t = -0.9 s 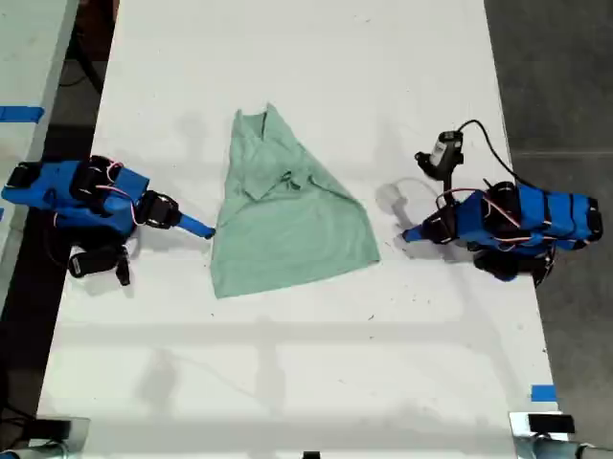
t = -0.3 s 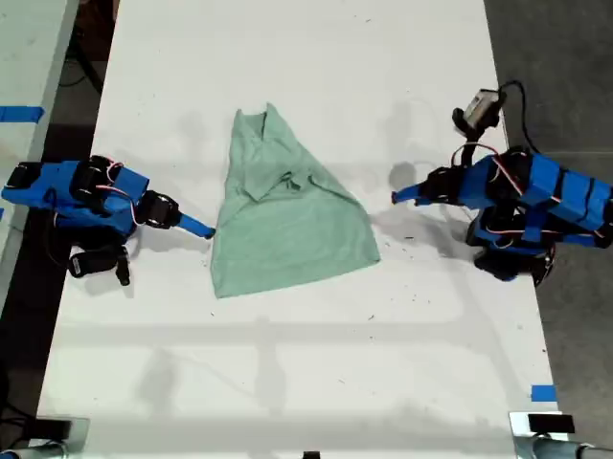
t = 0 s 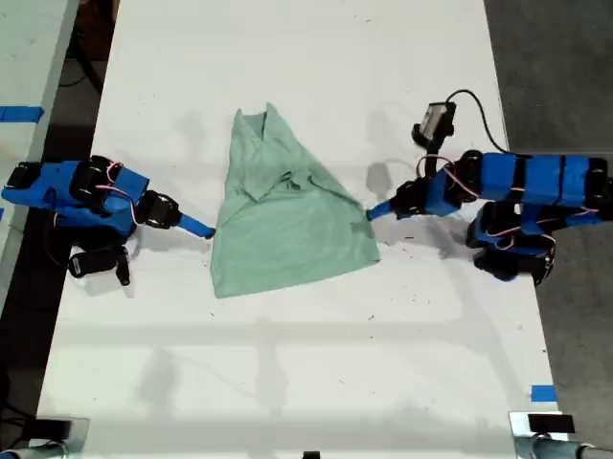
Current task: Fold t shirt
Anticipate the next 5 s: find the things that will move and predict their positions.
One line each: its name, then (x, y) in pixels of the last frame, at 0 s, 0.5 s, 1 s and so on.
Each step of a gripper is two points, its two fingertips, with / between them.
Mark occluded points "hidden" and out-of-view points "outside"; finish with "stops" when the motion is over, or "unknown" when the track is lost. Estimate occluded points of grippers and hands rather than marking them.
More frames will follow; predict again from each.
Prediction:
green t-shirt: (284, 217) (284, 217) (295, 220) (302, 219) (291, 223) stops
robot's right gripper: (396, 215)/(376, 212) (370, 239)/(356, 239) (377, 232)/(376, 232) (386, 218)/(385, 218) (311, 256)/(309, 256) (349, 234)/(328, 239) (406, 251)/(405, 251) stops

